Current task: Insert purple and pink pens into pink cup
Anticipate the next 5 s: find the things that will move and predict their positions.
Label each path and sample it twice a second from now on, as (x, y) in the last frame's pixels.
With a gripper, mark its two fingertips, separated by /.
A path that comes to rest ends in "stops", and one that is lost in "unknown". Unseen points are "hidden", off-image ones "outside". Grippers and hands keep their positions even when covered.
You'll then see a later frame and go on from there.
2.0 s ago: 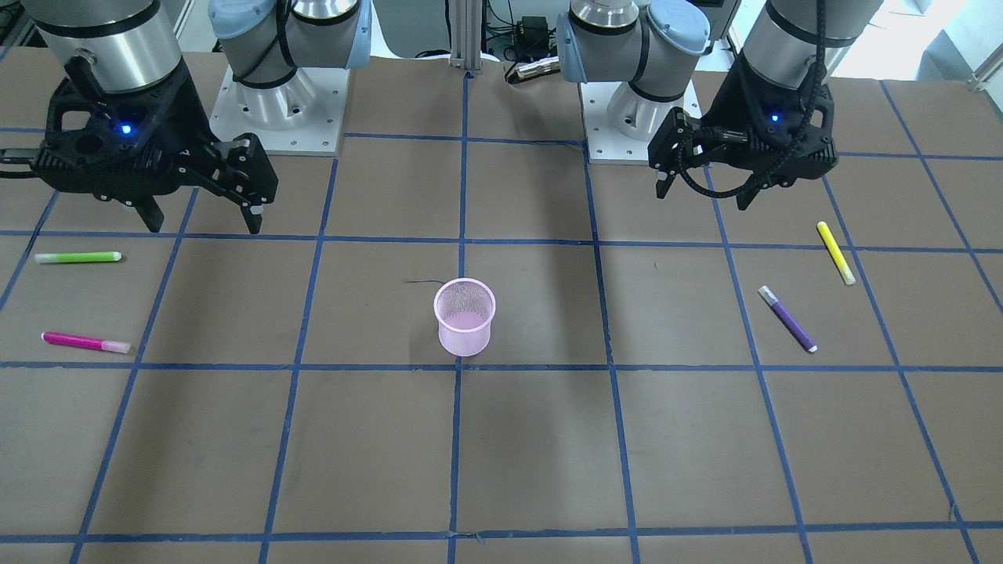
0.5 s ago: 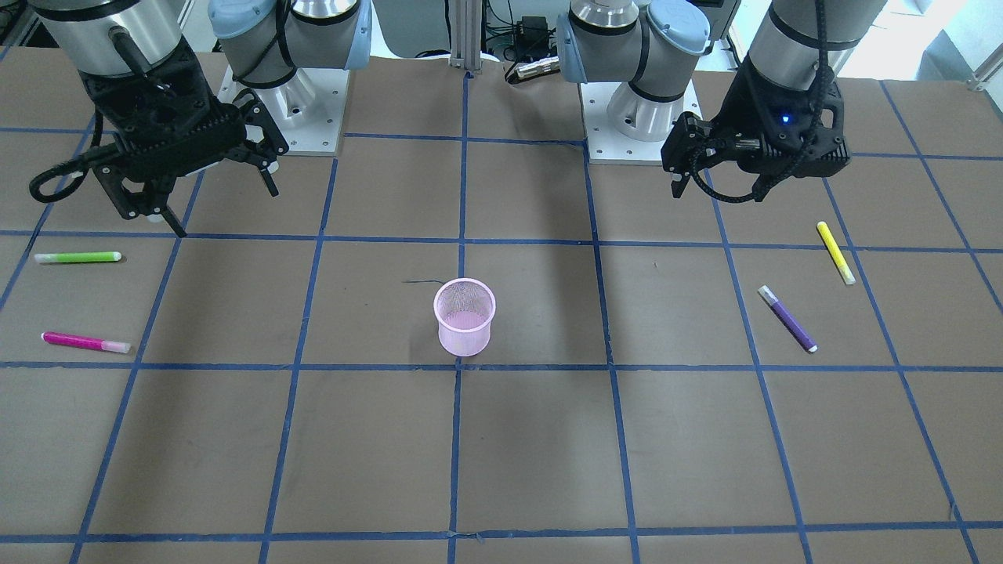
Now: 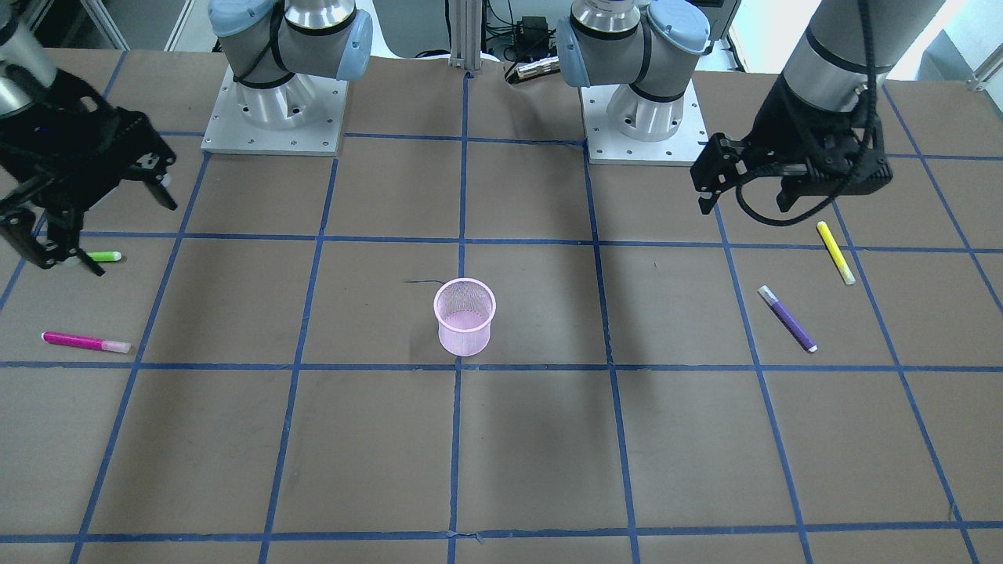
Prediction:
pink pen: (86, 342) (86, 342) (86, 342) (86, 342) (86, 342) (86, 342) (85, 344) (83, 346) (95, 336) (116, 320) (226, 303)
purple pen: (787, 318) (787, 318) (787, 318) (787, 318) (787, 318) (787, 318) (789, 319) (791, 319) (806, 317) (827, 313) (828, 313)
robot's left gripper: (777, 208)/(706, 210) (863, 234)/(807, 251) (885, 279)/(842, 302) (859, 318)/(820, 342) (834, 332)/(797, 355) (823, 337)/(791, 356) (811, 343)/(794, 353) (807, 345)/(800, 349) (842, 344)/(835, 348) (854, 341)/(846, 345) (853, 340)/(846, 345)
robot's right gripper: (168, 207)/(99, 266) (46, 229)/outside (1, 260)/outside (26, 305)/outside (63, 325)/(43, 370) (71, 325)/(55, 366) (71, 333)/(62, 358) (69, 341)/(66, 350) (51, 332)/(46, 342) (86, 312)/(82, 323) (228, 283)/(225, 295)

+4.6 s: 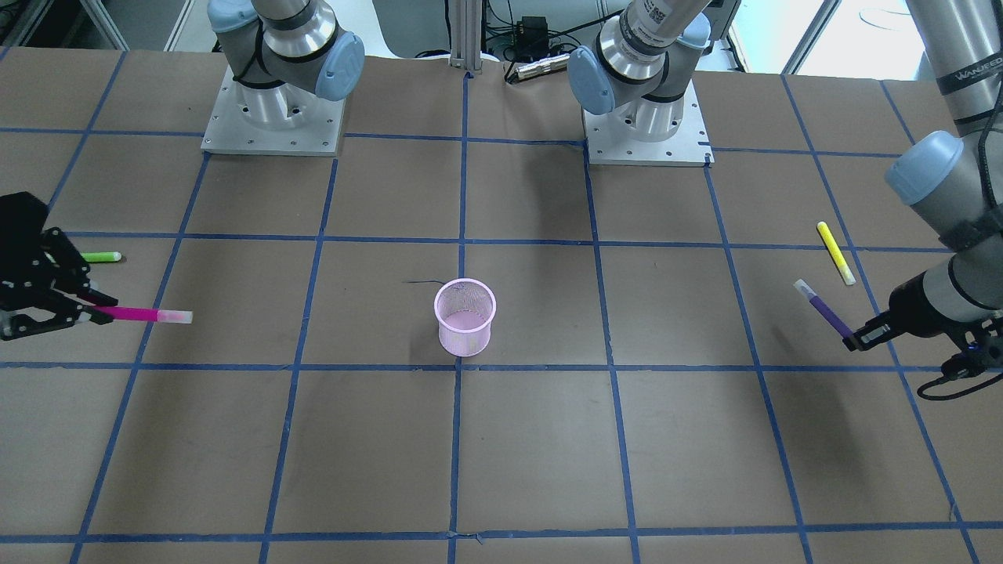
pink pen: (143, 313) (252, 300) (362, 287) (444, 285) (455, 311) (464, 320) stops
purple pen: (827, 313) (828, 313) (829, 312) (829, 312) (828, 312) (815, 317) (762, 335) (695, 341) (614, 334) (534, 328) (500, 322)
robot's left gripper: (854, 341)/(846, 345) (854, 340)/(846, 345) (857, 340)/(849, 345) (857, 340)/(849, 345) (856, 340)/(849, 345) (851, 347)/(842, 351) (821, 365)/(811, 369) (716, 371)/(705, 377) (616, 368)/(606, 374) (554, 344)/(544, 350) (528, 337)/(518, 343)
robot's right gripper: (111, 305)/(108, 317) (272, 277)/(270, 289) (403, 259)/(400, 270) (428, 268)/(426, 277) (431, 277)/(428, 291) (422, 260)/(404, 311) (333, 229)/(280, 283) (297, 193)/(211, 222) (296, 190)/(211, 191) stops

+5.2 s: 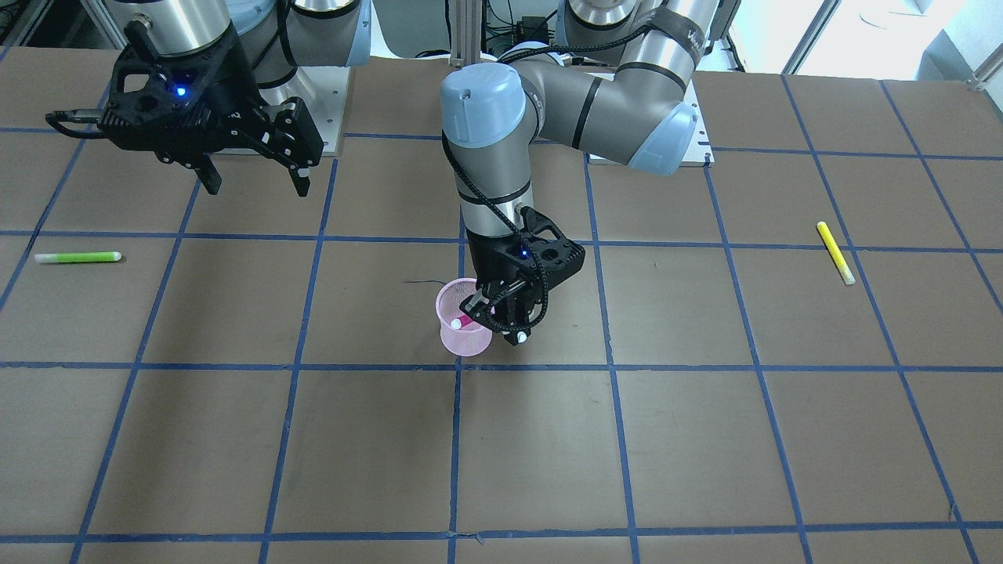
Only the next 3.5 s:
purple pen: (494, 320) (487, 316) (480, 313) stops
robot's left gripper: (521, 334)/(512, 340) (511, 326)/(502, 332) (505, 313)/(487, 326) (518, 297)/(468, 328) (581, 314)/(521, 339) (676, 272)/(606, 278) (735, 221)/(662, 224) (733, 199)/(661, 201)

